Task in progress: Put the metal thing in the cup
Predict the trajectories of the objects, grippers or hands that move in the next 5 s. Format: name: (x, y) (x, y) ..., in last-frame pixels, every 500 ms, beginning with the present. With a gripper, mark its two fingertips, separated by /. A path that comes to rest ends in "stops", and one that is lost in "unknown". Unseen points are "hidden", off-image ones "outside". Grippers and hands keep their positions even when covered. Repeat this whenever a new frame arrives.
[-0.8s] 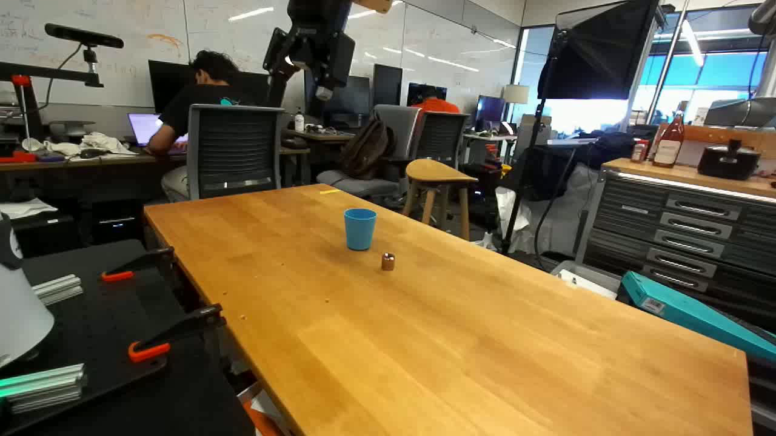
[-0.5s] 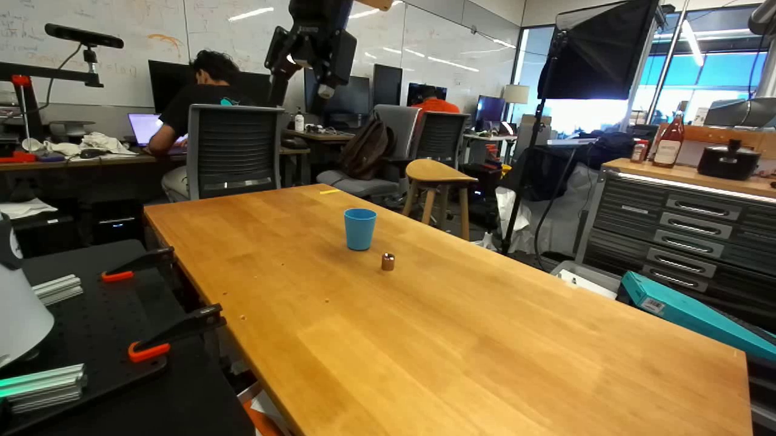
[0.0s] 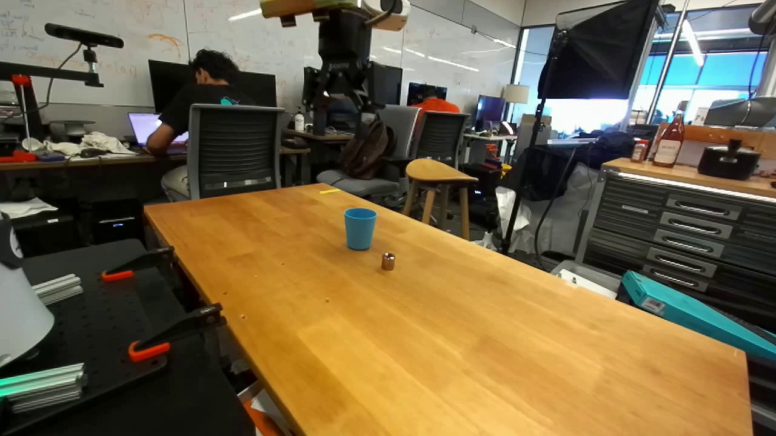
small metal cylinder: (388, 262) (388, 262) (388, 262) (388, 262) (388, 262) (388, 262) (388, 262) (389, 260) (392, 257) (391, 238) (383, 207)
gripper: (360, 141)/(321, 138) (391, 213)/(356, 205) (399, 244)/(368, 233) (402, 251)/(373, 239) (394, 259)/(367, 247) (389, 266)/(364, 253) (402, 267)/(376, 254) (397, 274)/(381, 266) (394, 271)/(385, 266) (402, 246)/(394, 242) (383, 212)/(375, 207)

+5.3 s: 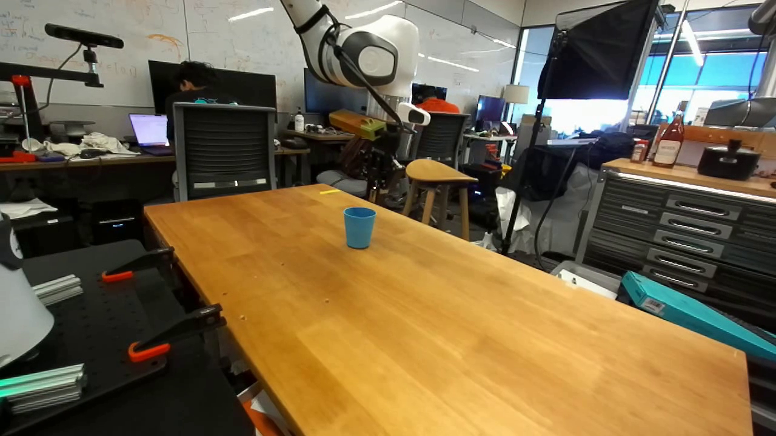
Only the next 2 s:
gripper: (379, 203)/(371, 199) (372, 204)/(364, 199) (366, 209)/(358, 204) (370, 215)/(352, 204) (378, 211)/(355, 197)

